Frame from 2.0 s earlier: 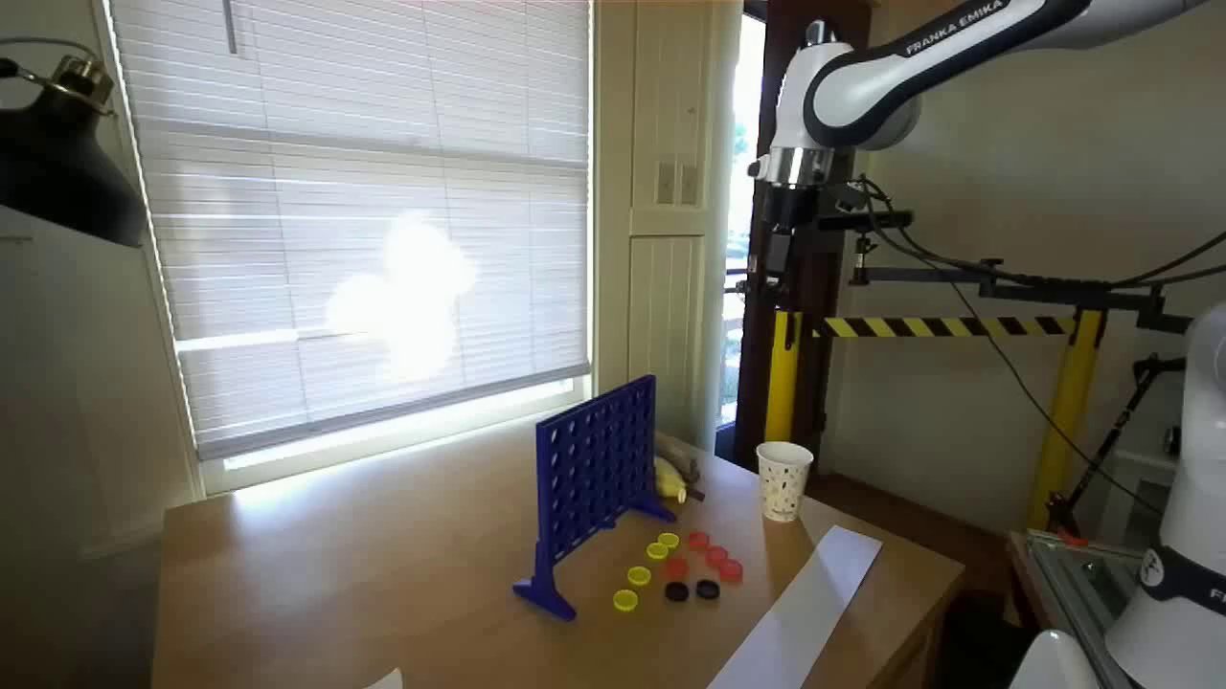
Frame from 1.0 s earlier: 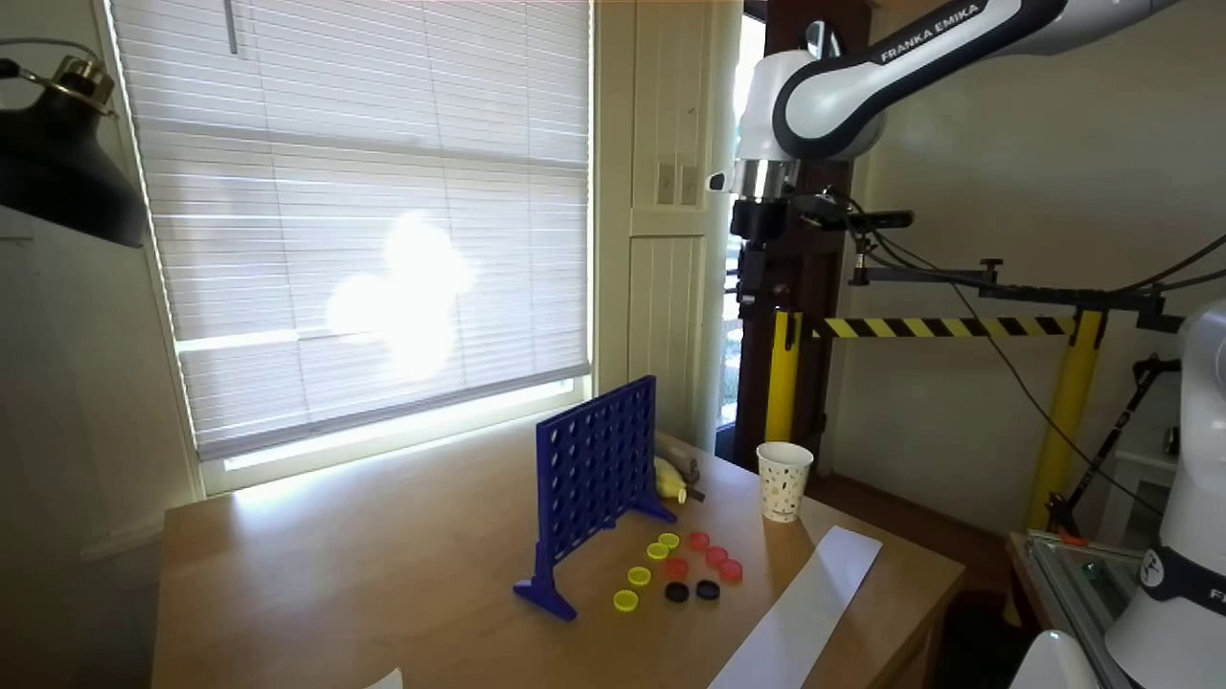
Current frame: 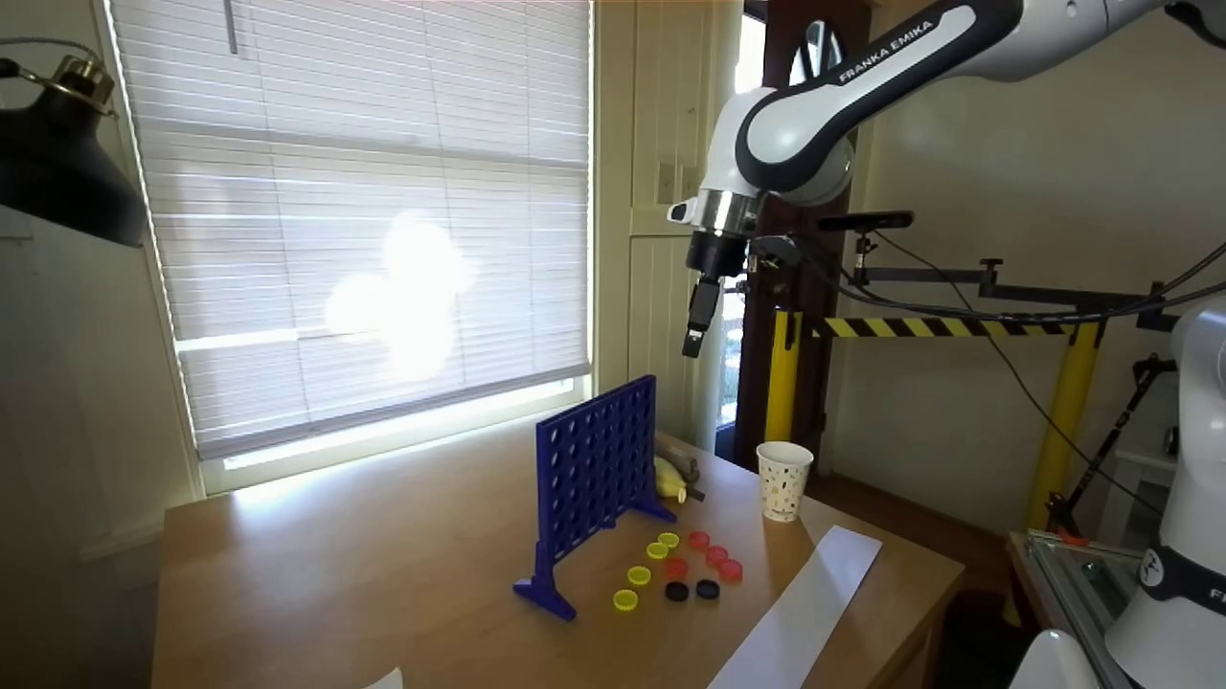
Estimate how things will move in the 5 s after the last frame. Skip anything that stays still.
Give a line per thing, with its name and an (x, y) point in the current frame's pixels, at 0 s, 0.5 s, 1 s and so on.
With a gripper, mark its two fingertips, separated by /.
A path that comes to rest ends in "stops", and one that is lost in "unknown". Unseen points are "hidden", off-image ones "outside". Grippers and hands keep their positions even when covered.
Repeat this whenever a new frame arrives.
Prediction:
gripper: (692, 344)/(690, 355) (692, 344)/(690, 355) (703, 369)/(693, 381) (719, 420)/(700, 435) (708, 469)/(685, 485) (696, 497)/(674, 517) (700, 504)/(680, 525) (701, 519)/(681, 544) (696, 537)/(679, 565) (685, 541)/(668, 570) (681, 542)/(663, 570)

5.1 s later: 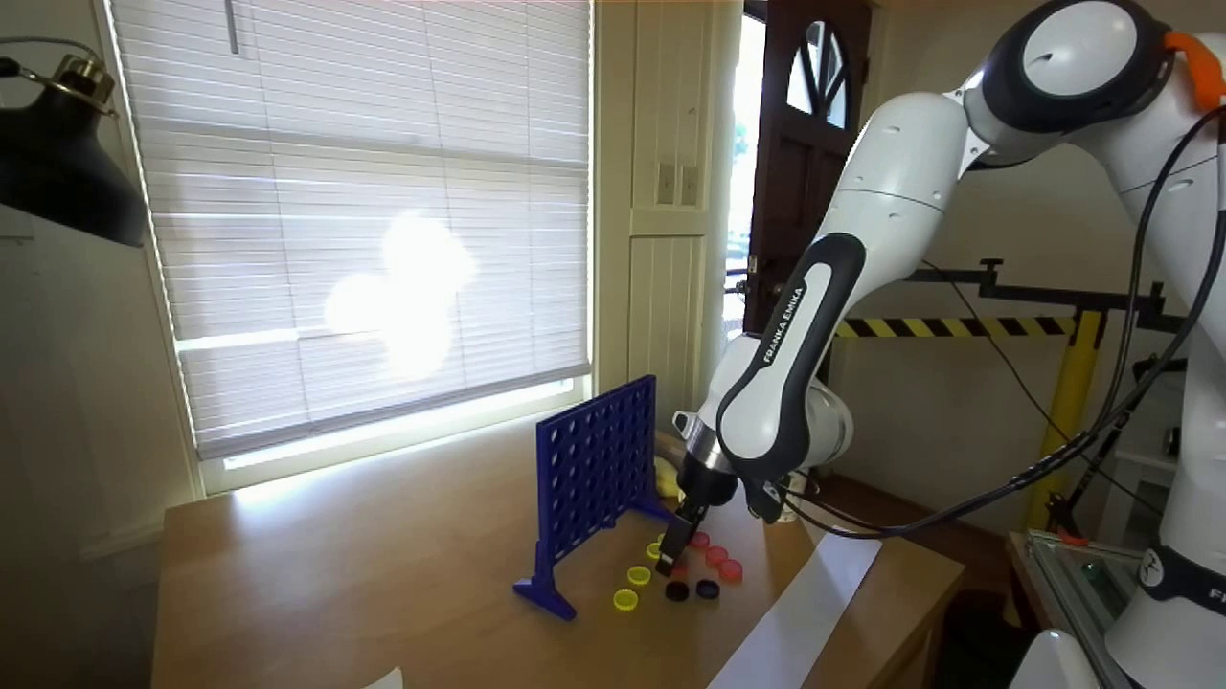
red game disc: (674, 568) (675, 568) (676, 568) (677, 566) (677, 565) (679, 564) (680, 561) (678, 550) (671, 530) (663, 510) (658, 475)
gripper: (681, 542)/(663, 570) (679, 548)/(664, 571) (674, 550)/(665, 564) (677, 546)/(664, 567) (675, 548)/(668, 560) (682, 541)/(667, 568) (680, 545)/(672, 558) (676, 546)/(670, 557) (672, 546)/(666, 558) (661, 508)/(655, 519) (653, 469)/(647, 479)

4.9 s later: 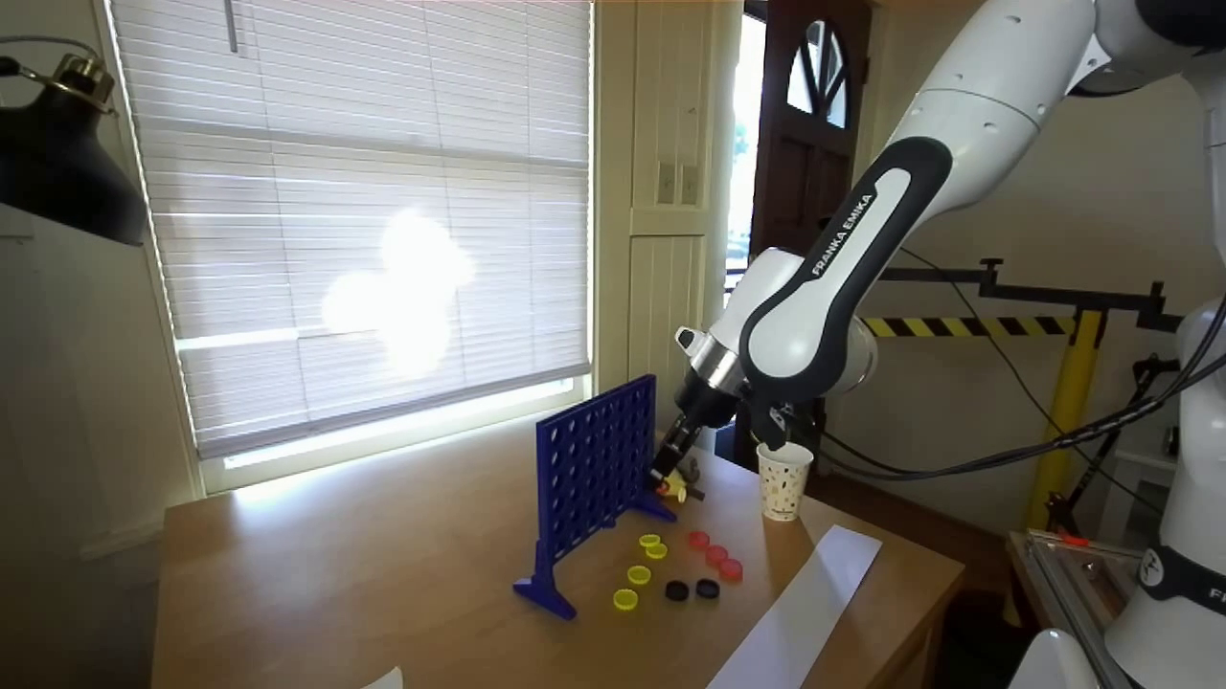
red game disc: (659, 486) (657, 445) (653, 410) (654, 382) (658, 366) (662, 361) (658, 367) (657, 371) (651, 373) (641, 371) (636, 373)
gripper: (654, 478)/(648, 488) (653, 438)/(646, 447) (649, 401)/(642, 408) (651, 371)/(642, 377) (658, 354)/(647, 359) (659, 350)/(649, 354) (657, 359)/(647, 361) (657, 363)/(648, 366) (650, 364)/(641, 367) (640, 362)/(631, 364) (635, 365)/(626, 368)

